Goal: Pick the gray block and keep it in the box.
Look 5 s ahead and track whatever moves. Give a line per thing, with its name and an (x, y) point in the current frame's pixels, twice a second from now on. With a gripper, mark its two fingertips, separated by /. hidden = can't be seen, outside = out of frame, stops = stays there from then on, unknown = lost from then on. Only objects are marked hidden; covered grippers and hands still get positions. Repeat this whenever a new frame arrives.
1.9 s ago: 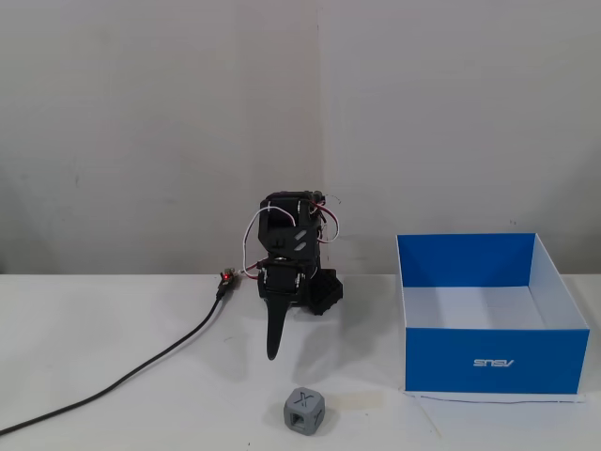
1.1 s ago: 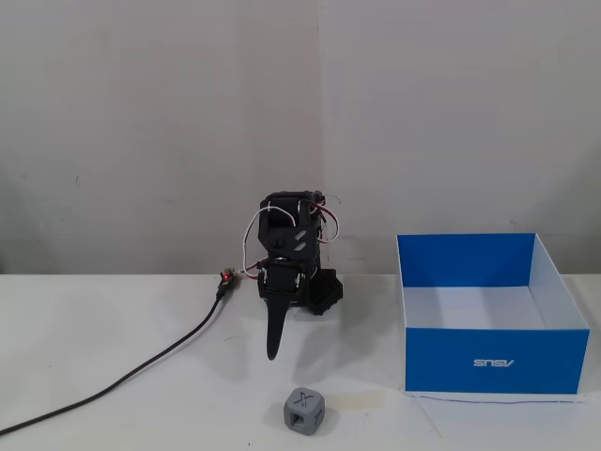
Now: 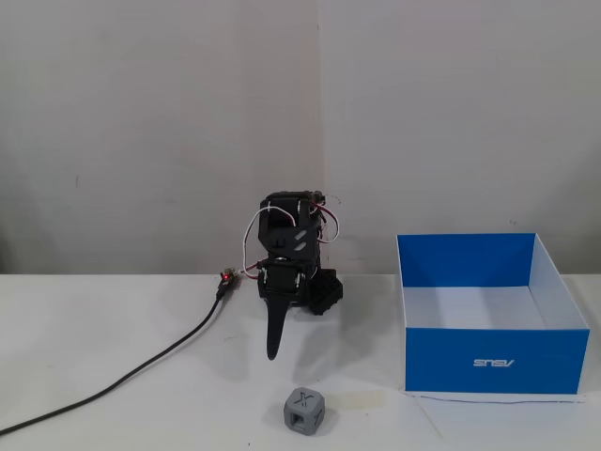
gripper: (277, 362)/(277, 362) (282, 362)/(282, 362) (280, 359)/(280, 359) (279, 349)/(279, 349) (275, 351)/(275, 351) (264, 367)/(264, 367) (281, 381)/(287, 384) (287, 388)/(330, 408) (288, 400)/(325, 421) (284, 409)/(318, 429) (284, 410)/(300, 420)

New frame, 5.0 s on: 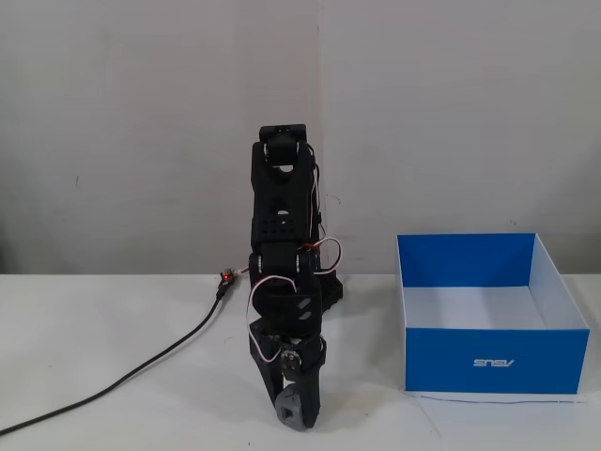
gray block: (295, 407) (305, 376) (361, 328) (439, 262) (468, 241) (482, 312) (458, 324) (451, 323) stops
gripper: (284, 410)/(300, 420) (296, 386)/(312, 393) (354, 342)/(371, 347) (429, 279)/(451, 277) (455, 260)/(476, 255) (468, 277)/(495, 271) (450, 284)/(450, 284) (356, 312)/(356, 312) (280, 352)/(280, 352) (267, 366)/(267, 366) (265, 367)/(265, 367)

